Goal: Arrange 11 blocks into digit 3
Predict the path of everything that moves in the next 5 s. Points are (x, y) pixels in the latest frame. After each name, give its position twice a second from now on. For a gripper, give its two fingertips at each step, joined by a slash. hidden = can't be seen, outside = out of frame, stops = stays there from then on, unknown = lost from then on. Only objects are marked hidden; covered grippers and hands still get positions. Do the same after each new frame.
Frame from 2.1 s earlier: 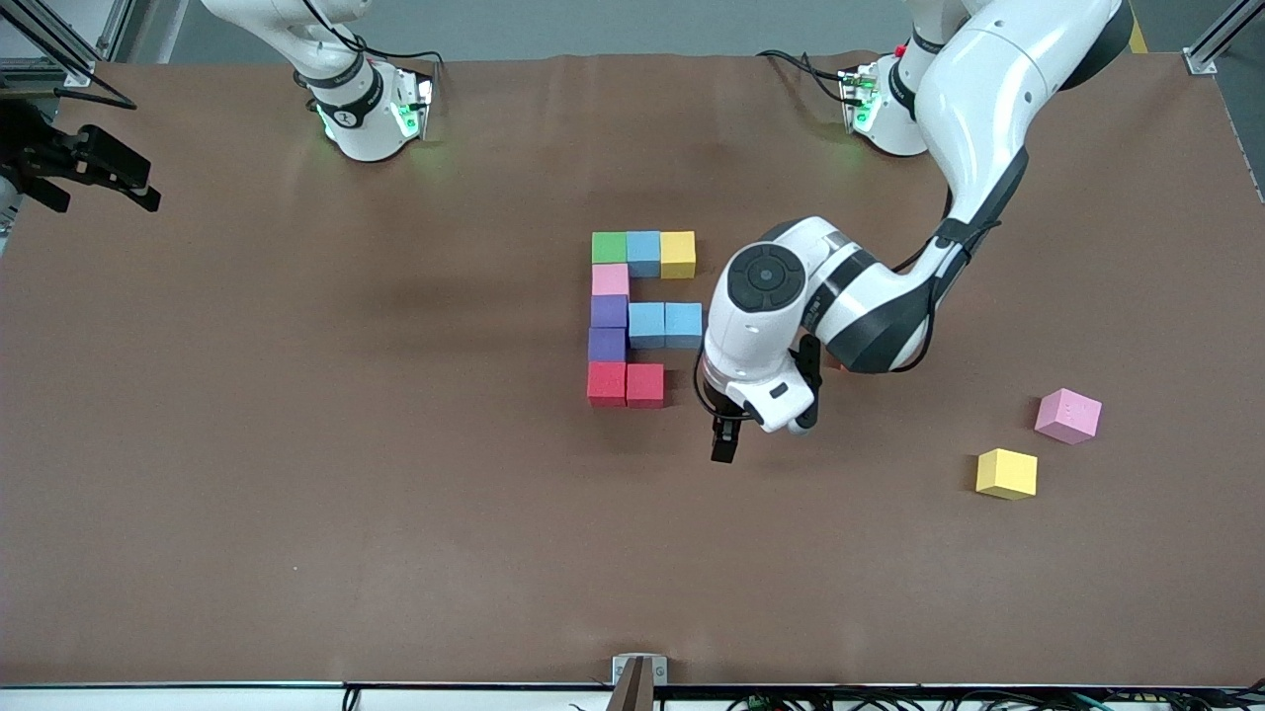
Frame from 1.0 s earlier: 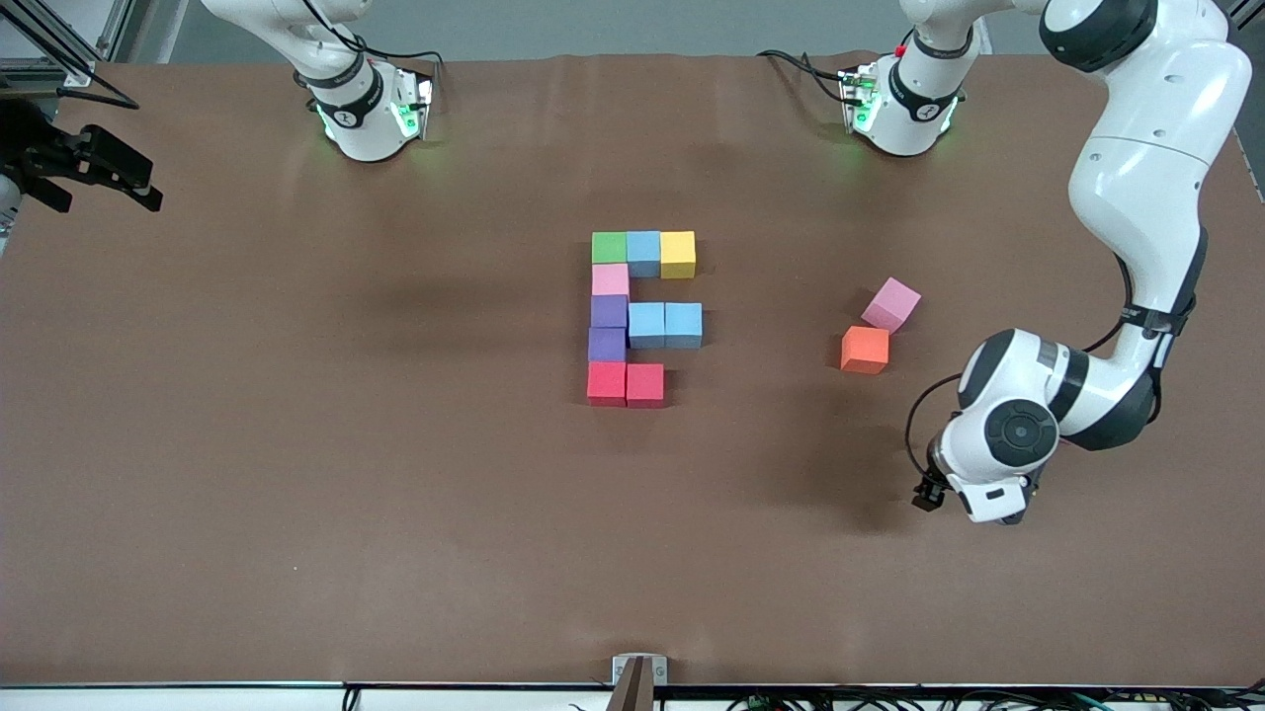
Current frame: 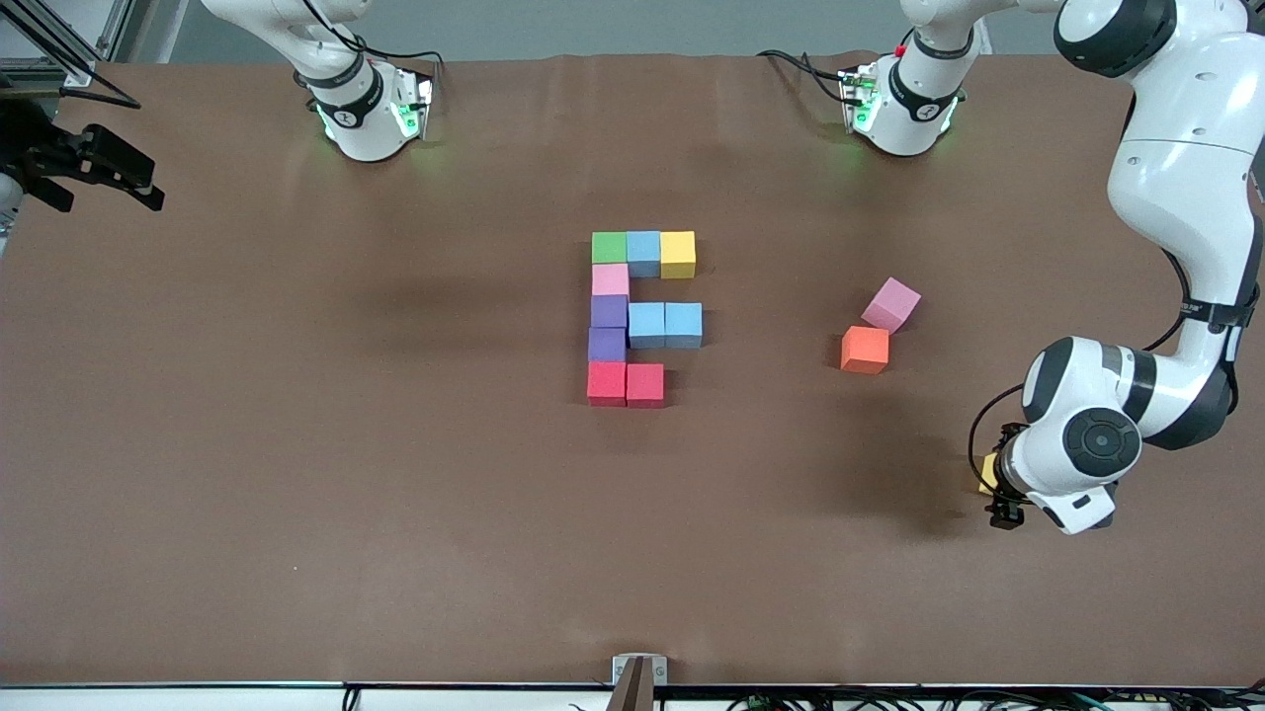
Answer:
yellow cube: (1006, 474) (1006, 474) (1010, 476) (1008, 474) (1007, 473) (969, 476) (841, 463) (734, 429) (701, 408) (685, 396) (683, 392)
robot's left gripper: (995, 506)/(1000, 452) (1017, 511)/(1024, 456) (1042, 500)/(1055, 447) (1020, 500)/(1033, 449) (1007, 495)/(1021, 446) (980, 493)/(988, 461) (834, 482)/(837, 450) (724, 444)/(722, 412) (690, 419)/(687, 388) (684, 412)/(683, 382) (679, 409)/(679, 379)

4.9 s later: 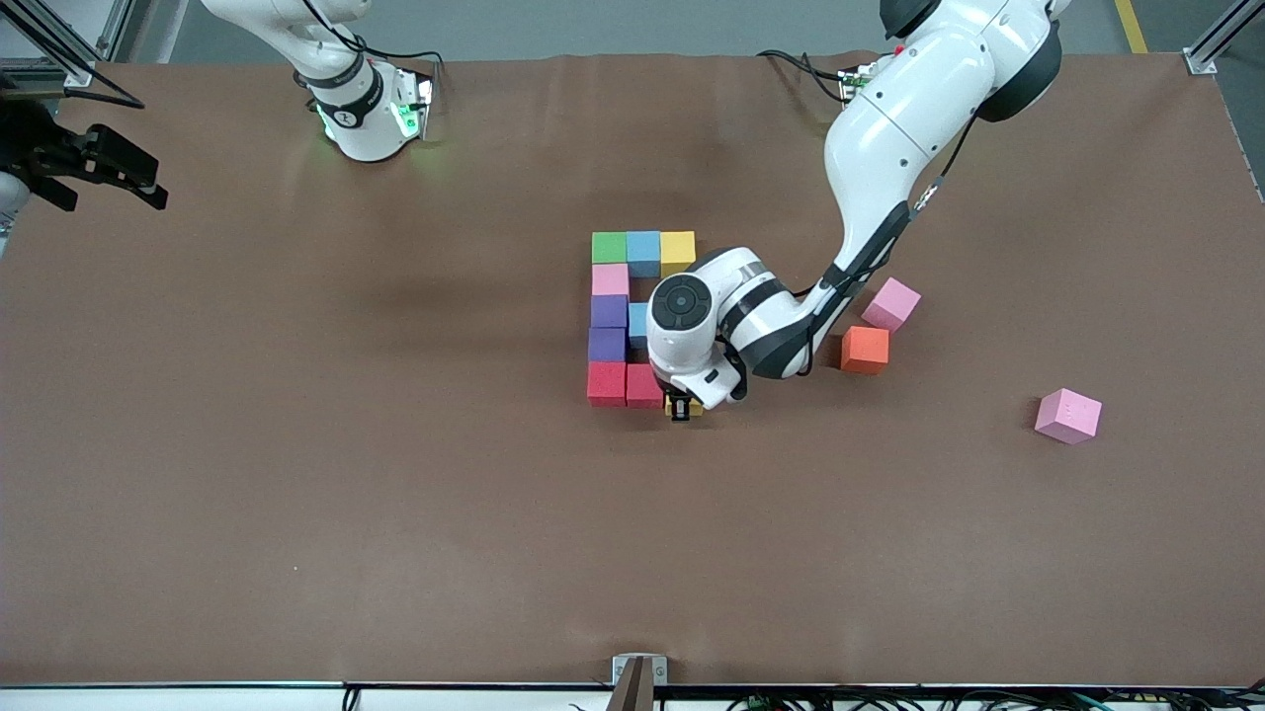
robot's left gripper: (680, 409)/(679, 380) (679, 408)/(679, 379) (677, 408)/(676, 378) (676, 410)/(675, 372) (673, 418)/(673, 369) (695, 414)/(697, 359) (847, 428)/(870, 367) (1024, 381)/(1085, 340) (1099, 302)/(1182, 279) (1116, 256)/(1200, 242) (1107, 255)/(1192, 243)

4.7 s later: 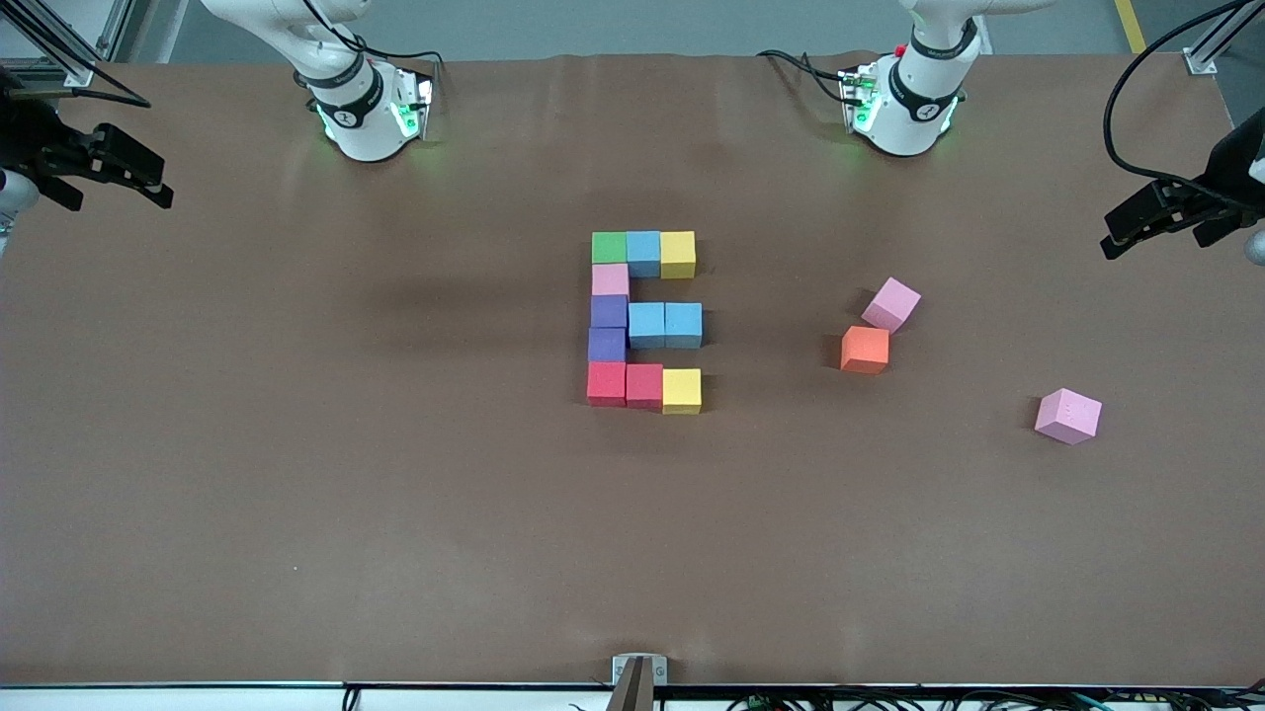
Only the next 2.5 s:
robot's left gripper: (1106, 255)/(1190, 242) (1102, 256)/(1186, 245) (1096, 258)/(1180, 247) (1098, 259)/(1182, 248) (1093, 255)/(1177, 243) (1072, 249)/(1156, 241)

